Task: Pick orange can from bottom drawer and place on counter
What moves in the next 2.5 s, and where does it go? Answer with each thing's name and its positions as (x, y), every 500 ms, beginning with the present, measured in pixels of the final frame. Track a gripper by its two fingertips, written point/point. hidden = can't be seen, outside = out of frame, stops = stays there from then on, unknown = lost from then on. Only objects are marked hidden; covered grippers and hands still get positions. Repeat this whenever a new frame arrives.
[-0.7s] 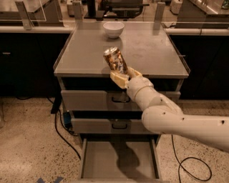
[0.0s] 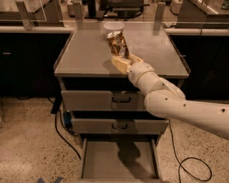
orange can: (118, 46) (117, 49) (116, 53) (118, 53) (121, 53) (116, 53)
robot gripper: (113, 58)/(130, 54) (111, 60)/(128, 58) (110, 62)/(126, 61) (111, 62)/(127, 61) (114, 61)/(131, 61) (109, 62)/(137, 61)

